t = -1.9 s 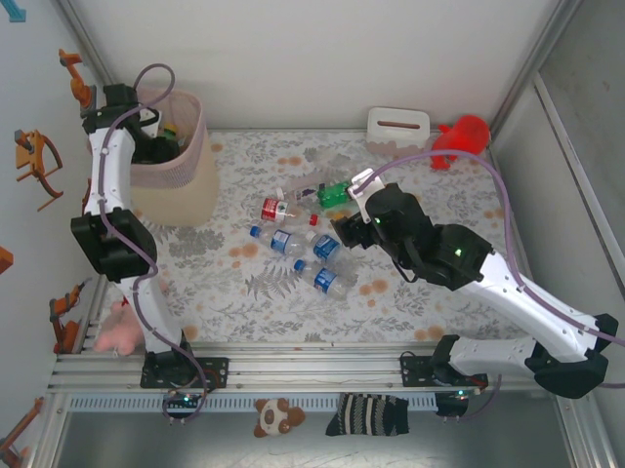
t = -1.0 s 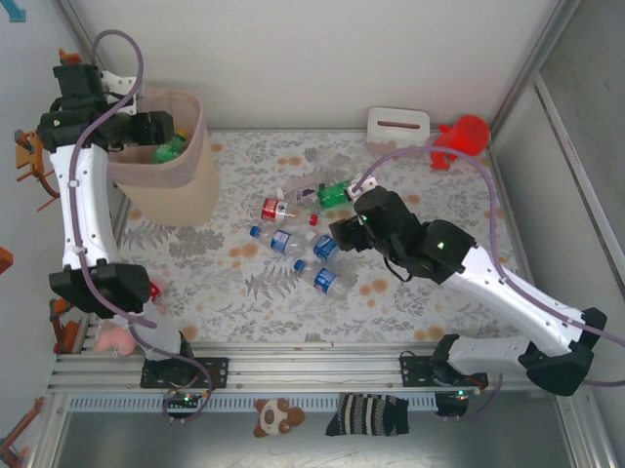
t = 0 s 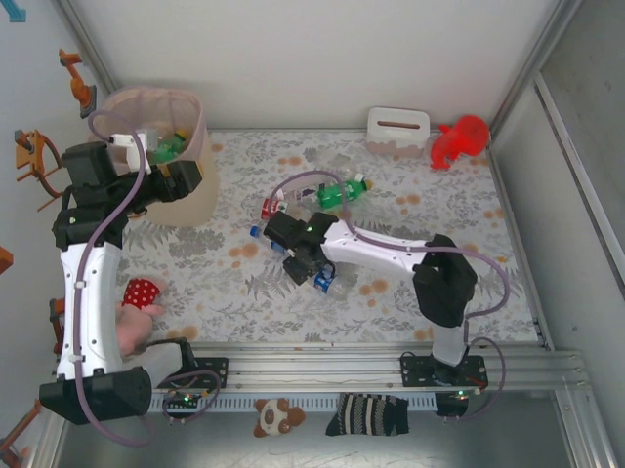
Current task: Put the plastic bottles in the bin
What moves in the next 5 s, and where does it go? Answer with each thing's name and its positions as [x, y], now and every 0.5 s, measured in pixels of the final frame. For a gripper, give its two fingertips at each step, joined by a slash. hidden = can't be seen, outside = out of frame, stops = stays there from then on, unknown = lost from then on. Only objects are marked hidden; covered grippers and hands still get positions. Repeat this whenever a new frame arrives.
clear bottle with blue cap and blue label: [324, 279] [329, 283] [332, 286] [334, 287] [337, 289] [333, 265] [328, 235] [322, 204] [322, 194] [320, 188] [313, 180]
robot's left gripper: [180, 169]/[200, 168] [182, 172]/[202, 171] [183, 172]/[203, 171] [183, 173]/[203, 171] [185, 171]/[205, 170] [202, 166]/[221, 170] [249, 171]/[264, 190] [302, 182]/[312, 211] [326, 189]/[336, 216] [330, 193]/[337, 212] [309, 174]/[320, 191]
robot's right gripper: [299, 273]/[314, 261] [294, 273]/[305, 262] [296, 280]/[306, 269] [300, 282]/[308, 272] [303, 282]/[309, 274] [295, 241]/[302, 235] [308, 196]/[317, 191] [317, 165]/[327, 161] [323, 157]/[332, 155] [324, 155]/[337, 152] [334, 155]/[362, 149]

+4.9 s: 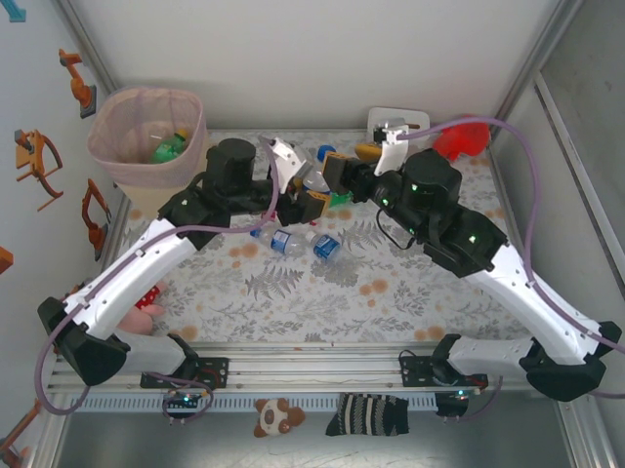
clear bottle with blue cap and blue label: [313, 180] hidden hidden hidden hidden hidden hidden [137, 150] stops
robot's left gripper: [319, 182]/[328, 200] [246, 141]/[263, 154] [159, 114]/[182, 122] [121, 119]/[143, 127] [114, 140]/[135, 147] [122, 151]/[148, 159] [131, 139]/[160, 146] [145, 121]/[175, 124] [196, 152]/[218, 151] [218, 167]/[238, 167] [220, 170]/[240, 169]
robot's right gripper: [328, 154]/[356, 149] [353, 158]/[383, 152] [355, 160]/[385, 155] [356, 162]/[387, 156] [359, 166]/[390, 161] [361, 168]/[392, 163] [362, 170]/[393, 164] [351, 184]/[381, 176] [330, 212]/[354, 202] [315, 229]/[330, 220] [311, 238]/[322, 231]

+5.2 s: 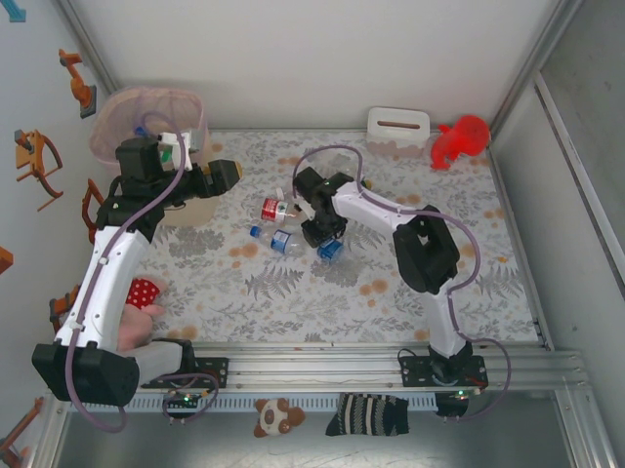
clear bottle with white cap and blue label: [333, 252] [344, 253] [355, 249] [363, 253] [363, 256] [361, 260] [361, 261] [351, 245] [341, 228] [330, 209] [319, 186]
robot's left gripper: [220, 170]/[240, 170] [220, 170]/[240, 170] [220, 168]/[240, 168] [221, 169]/[241, 169] [221, 168]/[241, 167] [222, 167]/[242, 166] [223, 166]/[242, 165] [227, 165]/[245, 164] [259, 162]/[275, 171] [288, 161]/[300, 183] [305, 171]/[314, 200]
robot's right gripper: [315, 241]/[326, 234] [328, 236]/[340, 229] [331, 237]/[345, 230] [334, 239]/[346, 233] [331, 246]/[345, 236] [327, 255]/[339, 242] [330, 263]/[339, 250] [335, 256]/[339, 249] [320, 222]/[327, 215] [311, 171]/[321, 166] [312, 145]/[321, 140]

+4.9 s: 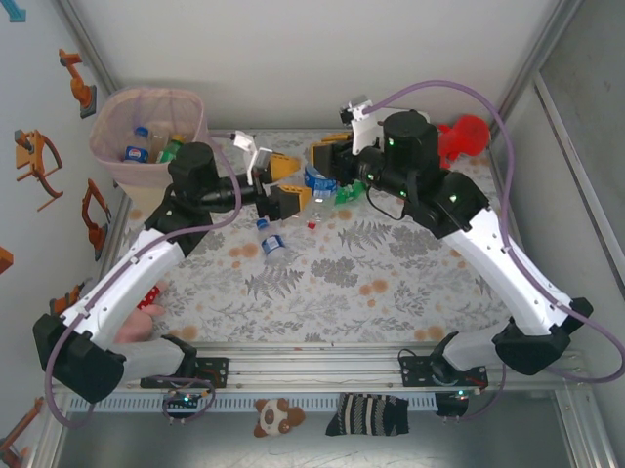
clear bottle with white cap and blue label: [320, 187] [313, 183] [314, 183] [313, 183] [292, 154] [212, 110] [160, 104] [155, 123] [159, 143] [159, 151] [160, 150]
robot's left gripper: [300, 168]/[309, 195] [315, 183]/[320, 210] [316, 191]/[318, 213] [316, 192]/[318, 212] [300, 173]/[306, 191] [216, 124]/[232, 125] [166, 119]/[178, 103] [167, 132]/[170, 112] [171, 138]/[173, 108] [164, 124]/[167, 91] [174, 114]/[189, 87]
robot's right gripper: [312, 148]/[322, 143] [312, 142]/[321, 138] [314, 141]/[323, 137] [312, 142]/[328, 135] [336, 138]/[363, 129] [348, 142]/[376, 133] [351, 143]/[380, 136] [360, 146]/[389, 139] [370, 148]/[399, 142] stops

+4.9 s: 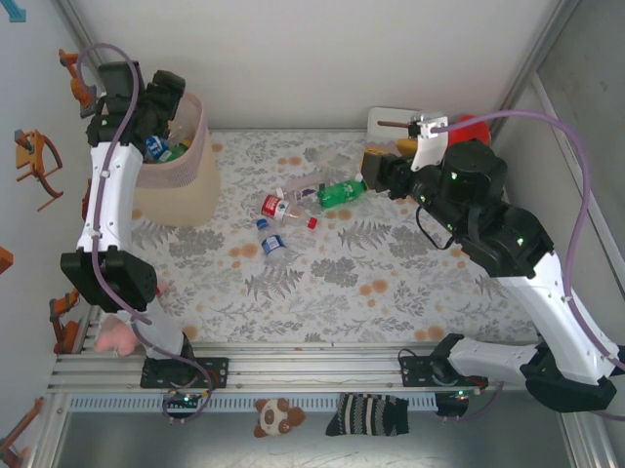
clear bottle with blue cap and blue label: [273, 243] [273, 243] [273, 243] [273, 243] [273, 243] [272, 243] [268, 237] [262, 200] [229, 148] [175, 122] [152, 121]
robot's left gripper: [169, 115]/[181, 86] [204, 127]/[227, 110] [240, 198]/[265, 188] [253, 235]/[277, 223] [260, 250]/[282, 239] [267, 251]/[284, 243] [263, 242]/[278, 234] [262, 205]/[277, 197] [227, 147]/[241, 138] [170, 125]/[181, 114] [146, 130]/[151, 114]
robot's right gripper: [367, 151]/[397, 144] [365, 151]/[395, 144] [357, 153]/[387, 145] [353, 154]/[383, 146] [353, 156]/[382, 148] [358, 155]/[388, 147] stops

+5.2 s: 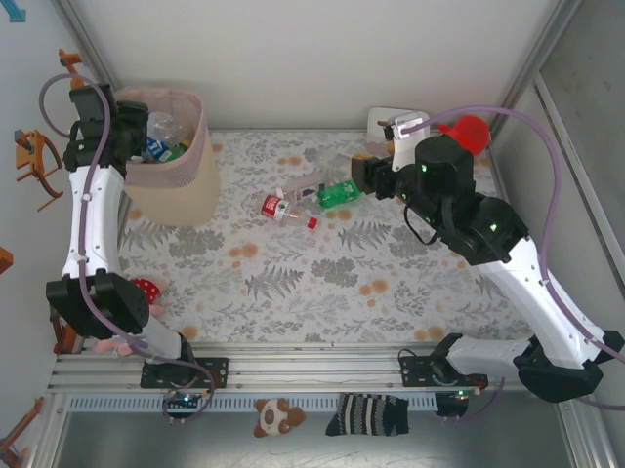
clear bottle with blue cap and blue label: [146, 121] [156, 119] [155, 118] [149, 117] [146, 117] [156, 135] [161, 142] hidden hidden hidden hidden
robot's left gripper: [140, 130]/[142, 112] [149, 130]/[142, 114] [150, 128]/[135, 102] [138, 105]/[126, 81] [129, 69]/[123, 46] [154, 106]/[152, 90] [154, 106]/[153, 88] [161, 92]/[169, 75] [197, 145]/[210, 132] [203, 167]/[217, 155] [204, 167]/[217, 154]
robot's right gripper: [358, 157]/[387, 149] [358, 156]/[388, 148] [360, 155]/[390, 147] [365, 158]/[395, 150] [365, 157]/[395, 150] [365, 157]/[396, 149] [364, 157]/[394, 150] [349, 163]/[376, 157] [319, 199]/[335, 189] [313, 239]/[321, 225] [310, 238]/[314, 226]

